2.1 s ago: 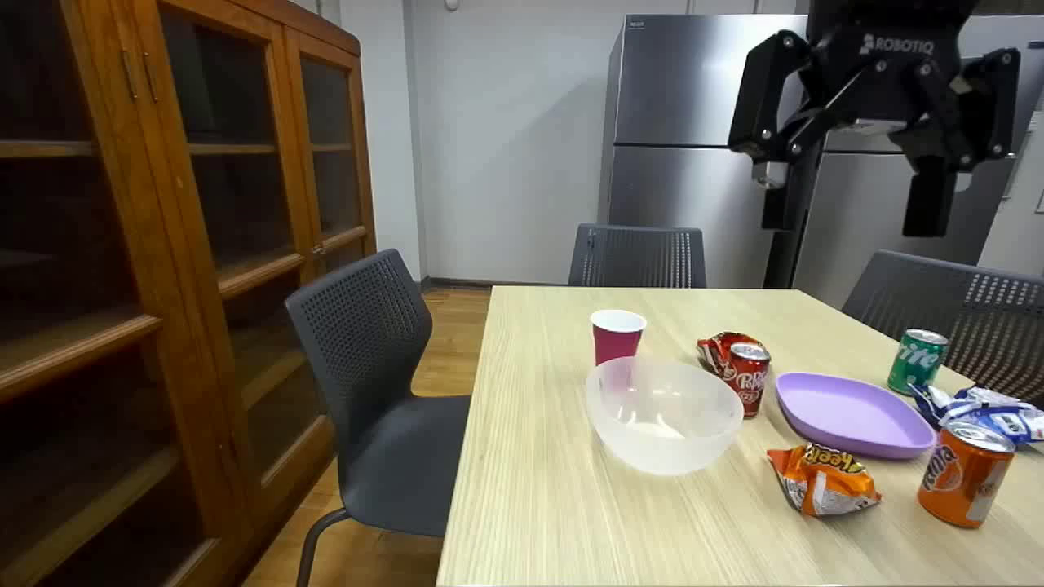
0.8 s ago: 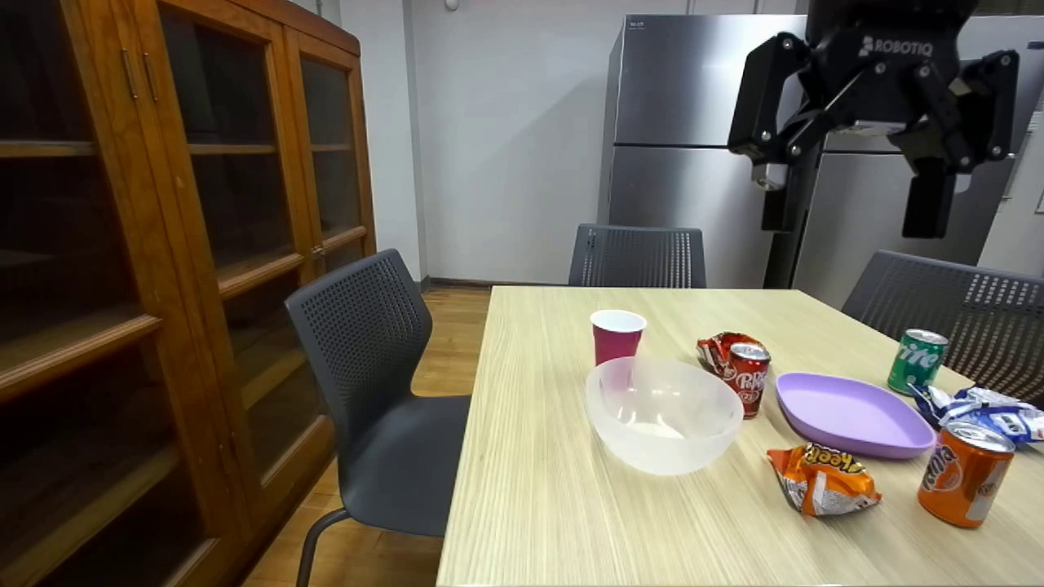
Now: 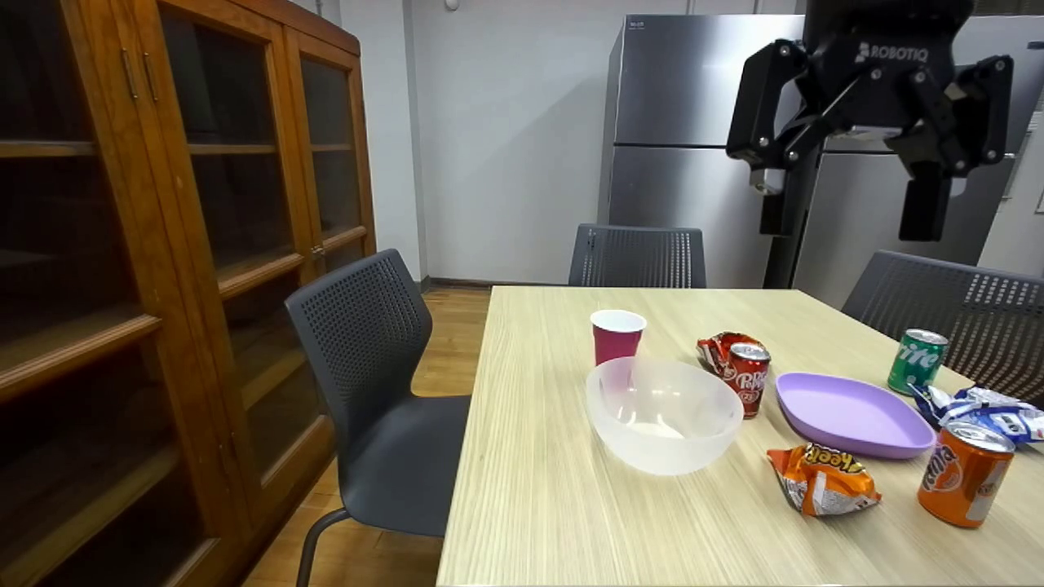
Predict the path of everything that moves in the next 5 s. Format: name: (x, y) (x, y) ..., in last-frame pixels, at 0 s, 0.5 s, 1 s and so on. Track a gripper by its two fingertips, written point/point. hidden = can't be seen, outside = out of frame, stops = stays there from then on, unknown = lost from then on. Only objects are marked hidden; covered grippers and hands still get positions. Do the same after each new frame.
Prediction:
gripper: (908, 239)/(783, 235) (903, 252)/(786, 254) (933, 290)/(827, 289) (943, 328)/(854, 324) (934, 382)/(857, 381) (931, 418)/(862, 421) (928, 420)/(861, 425) (924, 434)/(881, 453) (888, 429)/(865, 459) (858, 429)/(846, 465) (845, 436)/(838, 465)

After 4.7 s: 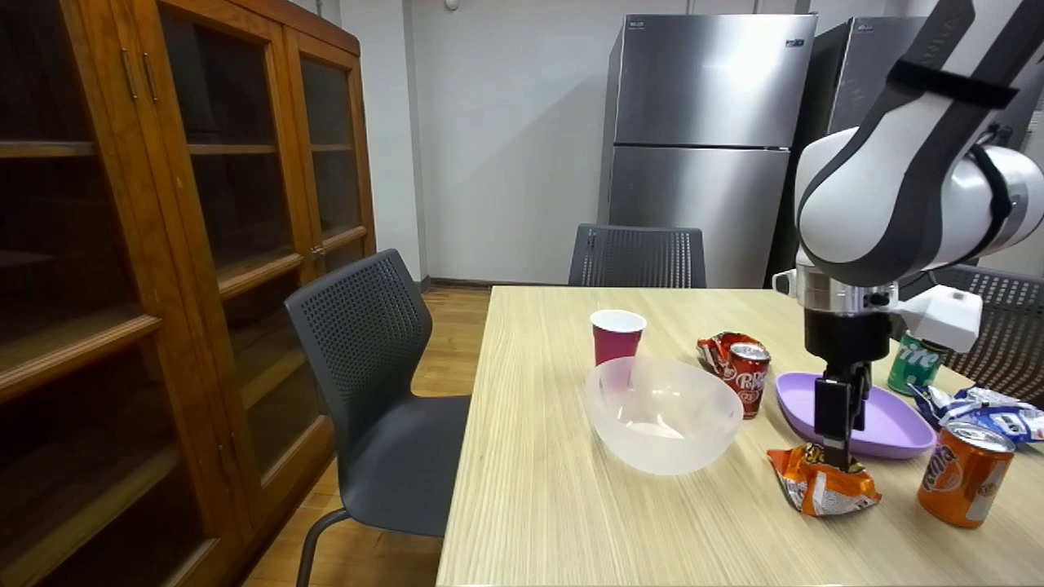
orange Cheetos bag: (824, 479) (824, 479) (832, 470) (834, 430) (837, 390) (777, 344) (705, 338) (676, 362) (661, 388) (652, 420) (651, 428)
gripper: (850, 429)/(840, 464) (842, 442)/(839, 462) (847, 453)/(847, 454) (856, 439)/(856, 439) (855, 374)/(855, 375) (791, 325)/(791, 325) (719, 319)/(719, 320) (683, 343)/(682, 344) (663, 370)/(663, 370) (654, 382)/(650, 389) (671, 340)/(650, 364)

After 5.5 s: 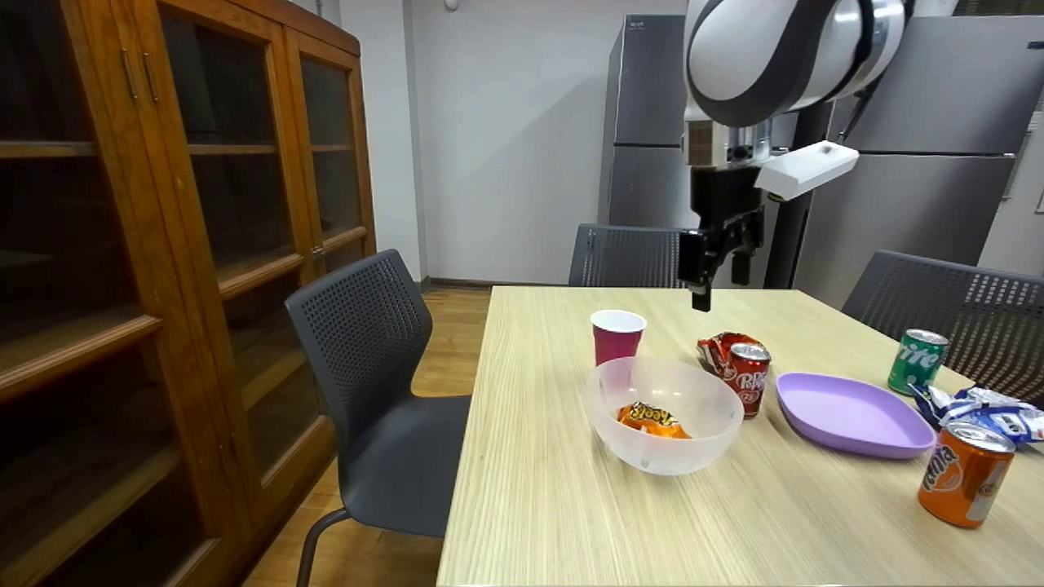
gripper: (736, 284)/(704, 309) (813, 286)/(777, 306) (900, 298)/(854, 314) (986, 315)/(922, 324) (1038, 346)/(953, 345) outside/(953, 364) (1034, 396)/(946, 375) (1018, 419)/(937, 392) (1014, 422)/(935, 394) (1014, 421)/(936, 392) (984, 416)/(946, 402)

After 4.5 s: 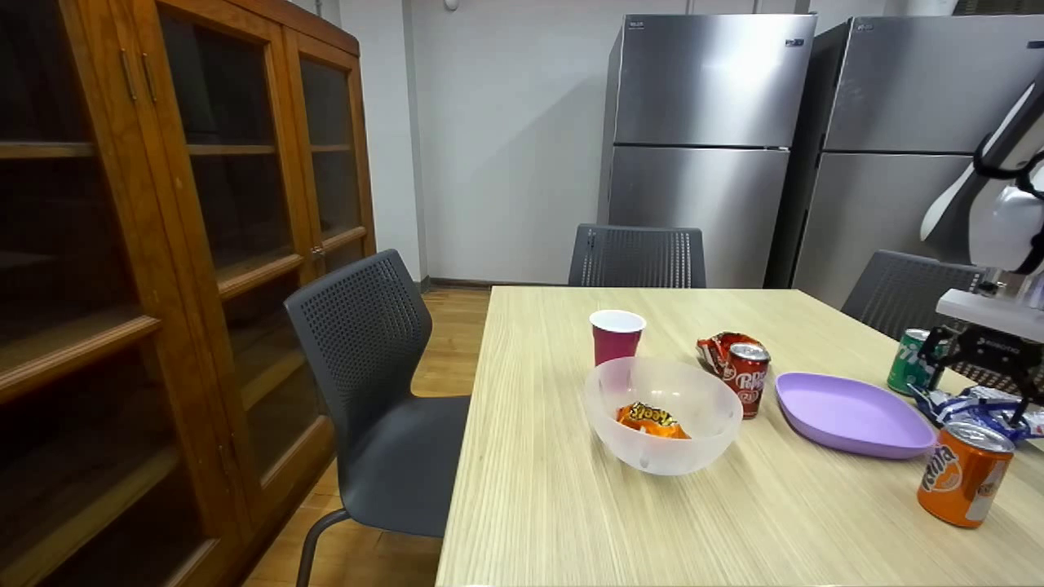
blue and white snack bag: (982, 416) (975, 413) (962, 403) (960, 380) (958, 357) (887, 320) (787, 304) (722, 318) (685, 346) (682, 362) (670, 378)
gripper: (1015, 421)/(936, 392) (985, 417)/(945, 402) (961, 402)/(960, 402) (964, 396)/(963, 395) (959, 355)/(959, 355) (893, 317)/(892, 317) (791, 294)/(790, 294) (709, 309)/(708, 309) (687, 343)/(686, 343) (682, 360)/(681, 360) (674, 376)/(673, 376)

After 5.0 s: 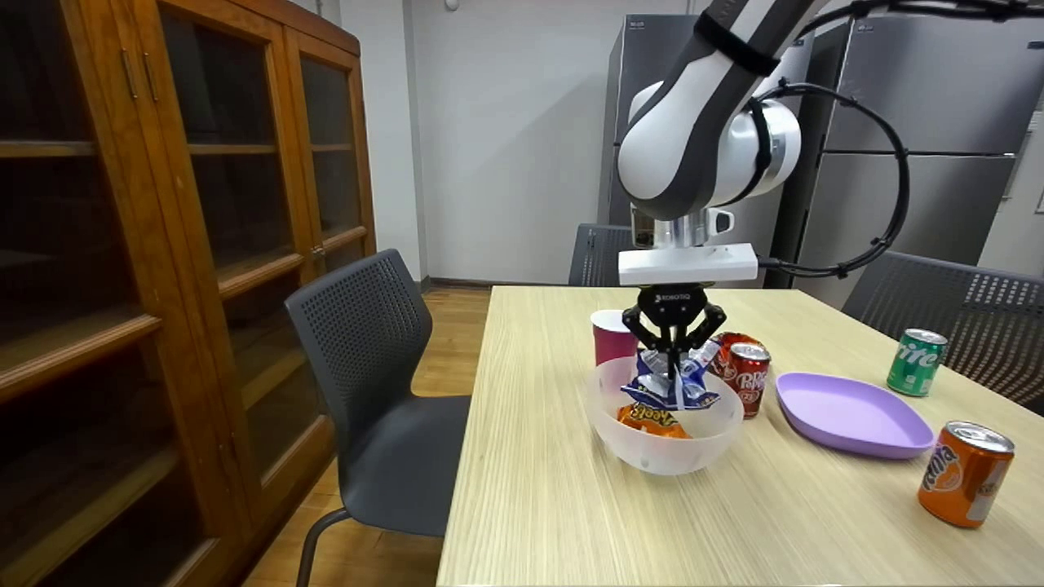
gripper: (674, 376)/(673, 376) (671, 393)/(670, 393) (683, 389)/(663, 390) (706, 355)/(649, 358) (743, 321)/(674, 324) (807, 319)/(734, 321) (869, 331)/(794, 333) (875, 333)/(799, 335) (855, 346)/(782, 348) (817, 351)/(750, 353) (790, 353)/(728, 355)

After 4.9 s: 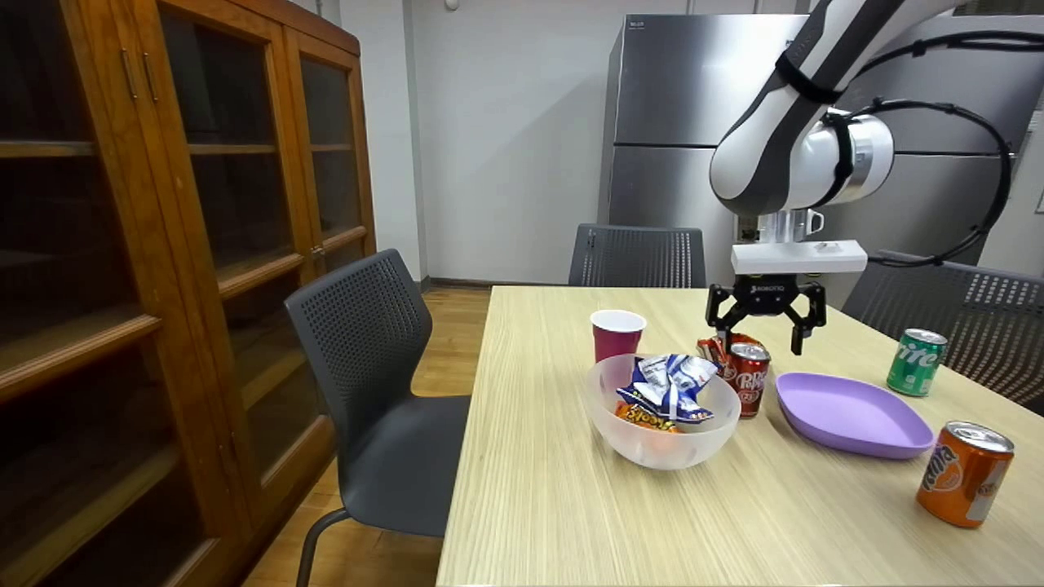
dark red Dr Pepper can: (744, 382) (744, 382) (744, 382) (752, 361) (783, 349) (816, 355) (834, 365) (834, 374) stops
gripper: (792, 352)/(730, 354) (782, 357)/(722, 359) (770, 363)/(730, 365) (773, 343)/(733, 344) (811, 331)/(767, 330) (852, 340)/(805, 337) (865, 352)/(818, 347) (859, 357)/(811, 350) (871, 341)/(802, 333) (901, 334)/(826, 331) (953, 353)/(874, 360)

